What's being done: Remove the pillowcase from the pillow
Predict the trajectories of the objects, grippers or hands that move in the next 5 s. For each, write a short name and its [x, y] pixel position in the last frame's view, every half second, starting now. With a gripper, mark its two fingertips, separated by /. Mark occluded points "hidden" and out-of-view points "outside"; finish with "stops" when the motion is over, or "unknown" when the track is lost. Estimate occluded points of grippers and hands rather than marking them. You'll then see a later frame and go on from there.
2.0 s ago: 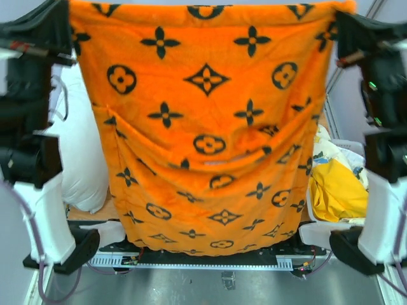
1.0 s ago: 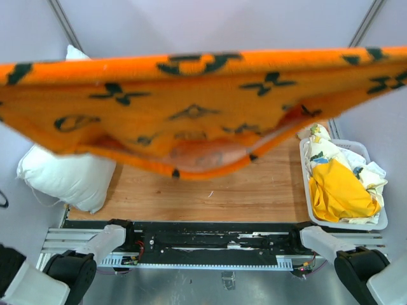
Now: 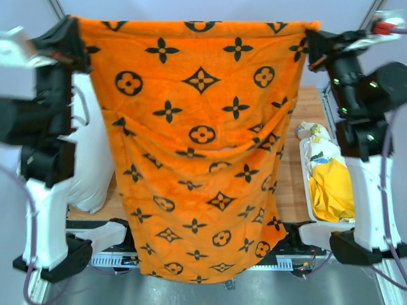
orange patterned pillowcase: [200, 141] [199, 141] [198, 127] [197, 141] [197, 153] [198, 156] [197, 158] [196, 161] [197, 162] [196, 160] [198, 163]
robot's left gripper: [77, 15]/[77, 15] [128, 44]/[129, 44] [131, 55]/[131, 54] [134, 77]/[134, 77] [133, 115]/[133, 115] [140, 140]/[140, 140] [136, 130]/[136, 130] [122, 142]/[122, 142] [135, 174]/[135, 174] [116, 132]/[116, 132] [133, 171]/[133, 171]
robot's right gripper: [309, 28]/[310, 28] [271, 56]/[272, 56] [264, 60]/[264, 60] [265, 80]/[265, 80] [266, 123]/[267, 124] [266, 149]/[267, 150] [266, 148]/[266, 149] [257, 166]/[258, 166] [259, 182]/[260, 182] [265, 134]/[266, 134] [258, 189]/[258, 189]

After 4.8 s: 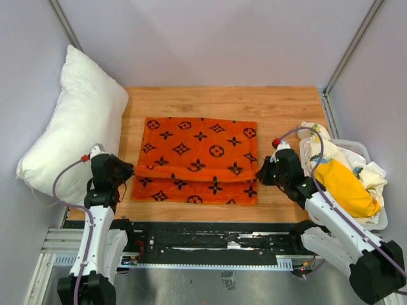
robot's left gripper: [130, 164]/[130, 164] [131, 171]/[131, 171] [127, 169]/[127, 169] [126, 166]/[137, 151] [168, 153]/[176, 151] [178, 183]/[185, 183] [180, 193]/[187, 192] [181, 191]/[187, 191] [179, 205]/[183, 204] [186, 184]/[190, 184] [190, 194]/[190, 194]
robot's right gripper: [258, 174]/[258, 174] [256, 189]/[257, 189] [254, 185]/[255, 185] [246, 183]/[267, 182] [239, 181]/[244, 180] [229, 203]/[233, 201] [226, 214]/[229, 211] [224, 196]/[227, 194] [219, 212]/[221, 210] [216, 195]/[218, 194] [199, 194]/[200, 194]

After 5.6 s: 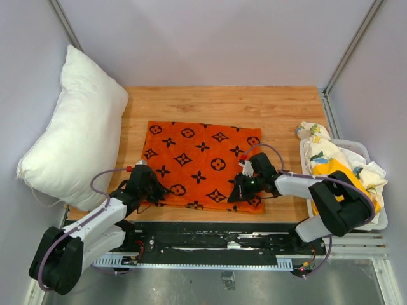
robot's left gripper: [168, 191]/[168, 191] [162, 189]/[162, 189] [185, 122]/[185, 122] [187, 148]/[187, 148] [169, 145]/[169, 145] [171, 122]/[172, 122] [163, 138]/[164, 137] [154, 131]/[155, 130] [150, 121]/[156, 119] [148, 122]/[154, 120] [156, 123]/[156, 123]
robot's right gripper: [229, 201]/[230, 201] [250, 198]/[250, 199] [236, 140]/[237, 140] [213, 147]/[213, 147] [244, 148]/[244, 148] [239, 131]/[239, 131] [245, 146]/[245, 147] [253, 141]/[254, 141] [249, 135]/[249, 135] [250, 133]/[252, 133] [247, 137]/[247, 137]

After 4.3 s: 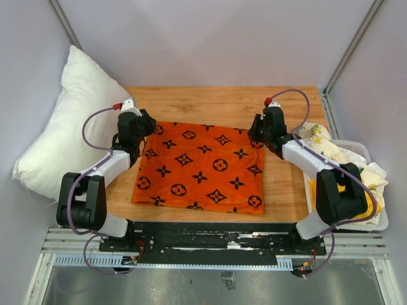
orange patterned pillowcase: [201, 168] [201, 168] [201, 168] [202, 167] [208, 163] stops
robot's left gripper: [148, 122]/[155, 120] [154, 122]/[154, 122] [157, 123]/[157, 123] [159, 126]/[159, 126] [160, 125]/[160, 125] [159, 120]/[159, 120] [156, 112]/[158, 112] [150, 114]/[162, 111] [151, 116]/[166, 113] [151, 119]/[167, 115] [151, 121]/[167, 116]
robot's right gripper: [249, 133]/[252, 133] [248, 137]/[248, 137] [250, 141]/[250, 141] [250, 140]/[251, 140] [254, 133]/[254, 133] [256, 131]/[256, 131] [258, 118]/[263, 120] [259, 120]/[271, 124] stops

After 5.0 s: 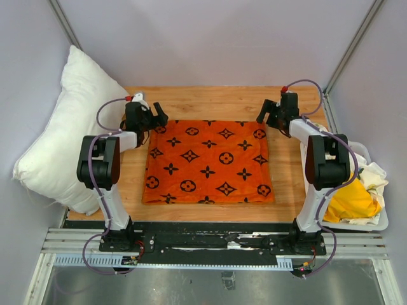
orange patterned pillowcase: [209, 163] [209, 163] [209, 163] [209, 163] [209, 163] [210, 162] [210, 155] [209, 146] [209, 137] [209, 136] [209, 141]
robot's left gripper: [150, 121]/[167, 117] [145, 121]/[159, 116] [146, 125]/[160, 119] [147, 126]/[161, 120] [148, 121]/[162, 116] [150, 122]/[161, 118] [155, 125]/[158, 124] [158, 111]/[158, 111] [157, 93]/[157, 93] [155, 102]/[155, 102] [150, 109]/[150, 109]
robot's right gripper: [258, 120]/[274, 125] [260, 124]/[272, 128] [260, 125]/[269, 128] [263, 127]/[263, 128] [263, 124]/[264, 124] [263, 122]/[264, 122] [263, 123]/[264, 123] [264, 113]/[264, 113] [264, 97]/[265, 97] [267, 104]/[267, 104] [271, 114]/[272, 115]

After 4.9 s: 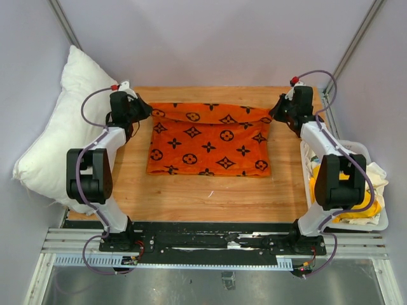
orange patterned pillowcase: [209, 140] [209, 147] [209, 150] [209, 151] [209, 152] [210, 155] [210, 158] stops
robot's left gripper: [151, 107]/[151, 107] [149, 124]/[149, 124] [148, 138]/[148, 138] [148, 145]/[148, 145] [147, 144]/[147, 144] [152, 164]/[152, 164] [150, 149]/[150, 149] [151, 169]/[151, 169] [151, 170]/[151, 170] [145, 172]/[156, 165] [136, 146]/[152, 137]
robot's right gripper: [271, 112]/[271, 113] [273, 126]/[274, 126] [271, 145]/[271, 145] [271, 154]/[271, 154] [273, 152]/[273, 152] [271, 169]/[271, 169] [274, 158]/[274, 158] [272, 177]/[273, 177] [272, 176]/[272, 176] [270, 175]/[275, 178] [267, 159]/[284, 170]

